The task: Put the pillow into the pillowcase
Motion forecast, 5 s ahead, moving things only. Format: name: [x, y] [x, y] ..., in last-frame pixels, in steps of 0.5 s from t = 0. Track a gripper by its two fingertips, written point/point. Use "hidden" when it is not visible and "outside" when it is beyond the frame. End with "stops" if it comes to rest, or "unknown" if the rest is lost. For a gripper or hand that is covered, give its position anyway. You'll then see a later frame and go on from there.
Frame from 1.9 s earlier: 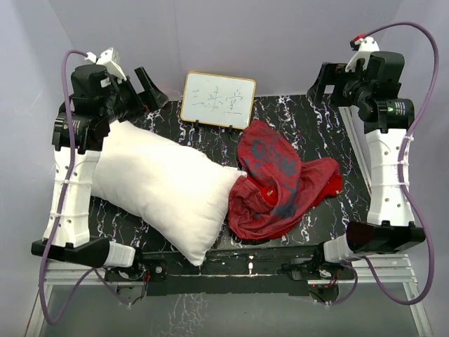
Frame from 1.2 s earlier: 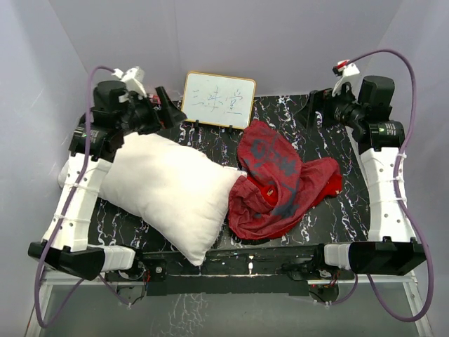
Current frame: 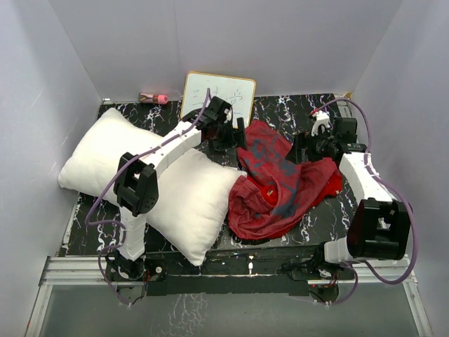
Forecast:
red patterned pillowcase: [279, 184] [279, 184] [279, 184] [280, 181] [287, 168] [290, 162] [290, 162] [290, 162] [290, 161] [291, 159] [284, 97]
robot's left gripper: [227, 155]/[247, 150] [230, 160]/[250, 152] [232, 162]/[249, 156] [231, 156]/[250, 151] [221, 144]/[241, 141] [238, 170]/[257, 165] [249, 164]/[262, 153] [248, 159]/[261, 146] [251, 151]/[262, 139] [257, 143]/[257, 143] [241, 54]/[241, 54]
robot's right gripper: [286, 156]/[305, 152] [276, 163]/[290, 155] [265, 178]/[277, 170] [271, 165]/[272, 165] [286, 125]/[286, 125] [288, 129]/[289, 129] [289, 130]/[290, 129] [289, 133]/[290, 132] [289, 133]/[290, 133] [296, 128]/[297, 127] [328, 57]/[330, 56]

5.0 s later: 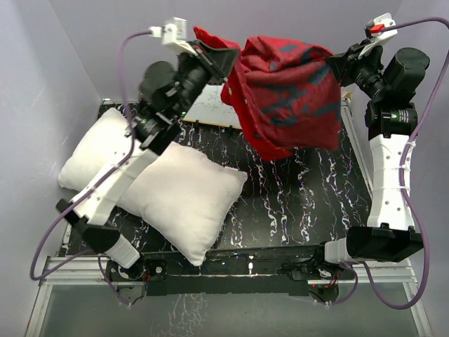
red patterned pillowcase: [284, 93] [282, 120] [293, 137] [290, 149] [288, 161] [288, 171] [288, 171] [288, 171] [290, 156] [302, 158] [307, 164]
robot's left gripper: [238, 51]/[239, 51] [242, 65]/[243, 65] [244, 102]/[244, 102] [233, 9]/[234, 9] [278, 8]/[278, 8] [269, 133]/[291, 133] [192, 122]/[214, 117] [197, 145]/[216, 136] [199, 149]/[217, 140] [208, 147]/[227, 141] [239, 168]/[260, 172]
robot's right gripper: [328, 57]/[330, 56] [326, 66]/[328, 65] [320, 85]/[321, 84] [253, 77]/[254, 76] [303, 83]/[305, 83] [328, 127]/[350, 124] [280, 169]/[297, 164] [276, 175]/[286, 174] [280, 152]/[281, 151] [370, 142]/[392, 137] [307, 162]/[323, 147]

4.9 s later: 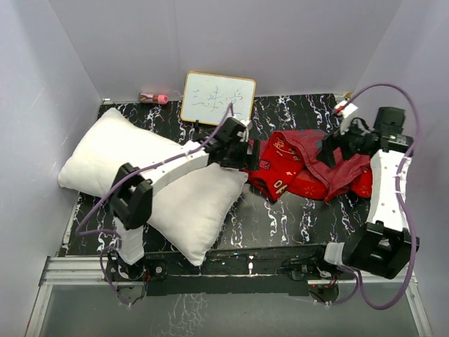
red patterned pillowcase: [307, 164] [307, 164] [306, 163] [290, 156] [274, 150] [272, 152] [271, 154] [270, 156] [276, 148] [296, 126] [327, 131]
robot's left gripper: [237, 167]/[257, 169] [243, 176]/[260, 179] [248, 168]/[249, 168] [222, 124]/[224, 124] [202, 132]/[226, 137] [236, 142]/[251, 155] [248, 173]/[263, 193] [246, 179]/[260, 195] [249, 172]/[249, 172] [246, 89]/[247, 89] [277, 68]/[277, 69]
robot's right gripper: [316, 156]/[334, 141] [297, 164]/[317, 154] [308, 156]/[309, 155] [327, 88]/[328, 86] [315, 94]/[317, 93] [315, 95]/[317, 94] [314, 95]/[315, 94] [313, 95]/[315, 94] [319, 93]/[321, 92] [354, 32]/[357, 30] outside

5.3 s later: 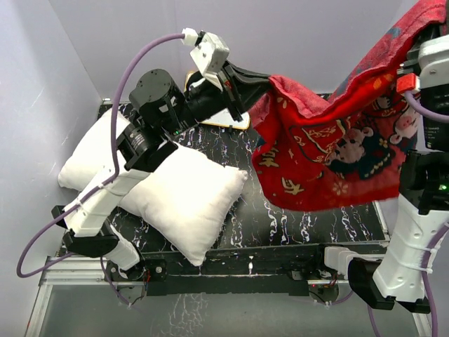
red patterned pillowcase: [344, 133] [291, 154] [286, 164] [286, 164] [295, 163] [305, 161] [309, 160] stops
robot's left gripper: [273, 76]/[273, 76] [240, 96]/[242, 96] [198, 104]/[218, 99] [188, 135]/[204, 129] [190, 145]/[205, 138] [189, 152]/[207, 151] [204, 160]/[215, 181] [209, 181]/[209, 182] [199, 174]/[199, 174] [201, 175]/[202, 176] [202, 178]/[202, 179]
robot's right gripper: outside [334, 77]/[343, 72] [298, 127]/[316, 110] [292, 194]/[305, 182] [299, 195]/[302, 192] [325, 184]/[336, 177] [274, 180]/[279, 162] [261, 184]/[265, 165] [258, 192]/[263, 179] [263, 186]/[263, 185] [254, 186]/[258, 173]

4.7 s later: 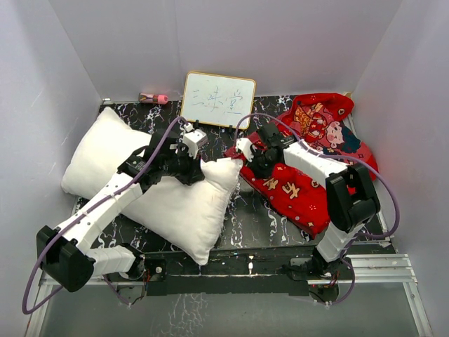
white pillow: [152, 181] [151, 183] [154, 184] [161, 185] [166, 180] [170, 175] [178, 175] [183, 174] [180, 176] [176, 179] [175, 179]
red patterned pillowcase: [309, 159] [309, 160] [309, 161] [308, 158] [307, 156] [307, 155] [307, 154] [305, 151] stops
robot's left gripper: [204, 177]/[205, 177] [199, 181]/[200, 182] [202, 180]/[202, 180] [216, 178]/[216, 178] [225, 176]/[226, 177] [232, 159]/[233, 159] [232, 139]/[233, 139] [229, 130]/[229, 129] [220, 137]/[233, 131] [207, 155]/[224, 159] [238, 181]/[247, 207]
robot's right gripper: [256, 178]/[256, 177] [262, 200]/[267, 185] [267, 186]/[268, 185] [247, 158]/[247, 157] [244, 150]/[245, 149] [243, 146]/[244, 145] [241, 145]/[242, 144] [249, 135]/[249, 134] [257, 142]/[267, 130] [270, 178]/[278, 159] [266, 184]/[280, 180]

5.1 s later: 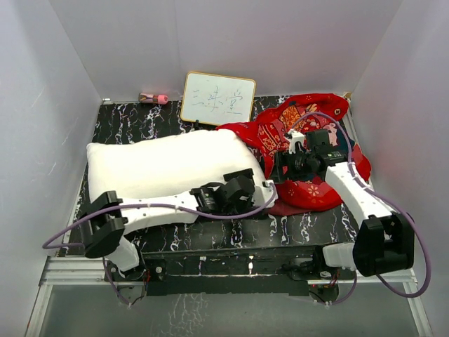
white pillow: [175, 179] [174, 177] [173, 175] [173, 173] [173, 174] [173, 175] [173, 176] [173, 176] [173, 177] [189, 187] [202, 194]
red patterned pillowcase: [303, 153] [303, 152] [300, 148] [298, 150] [296, 155] [294, 160] [293, 164] [293, 164] [293, 164] [291, 156] [277, 147]
robot's left gripper: [239, 178]/[246, 203] [240, 179]/[241, 181] [235, 174]/[236, 175] [234, 166]/[236, 167] [244, 167]/[246, 168] [217, 167]/[234, 175] [165, 142]/[192, 140] [157, 135]/[180, 133] [176, 153]/[179, 153] [205, 161]/[205, 162] [212, 161]/[213, 162]
robot's right gripper: [268, 180]/[282, 177] [276, 176]/[278, 176] [281, 157]/[281, 157] [276, 169]/[276, 168] [257, 156]/[257, 155] [258, 169]/[261, 165] [244, 135]/[252, 120] [231, 134]/[240, 127] [234, 131]/[235, 130] [221, 128]/[222, 128] [214, 133]/[215, 133]

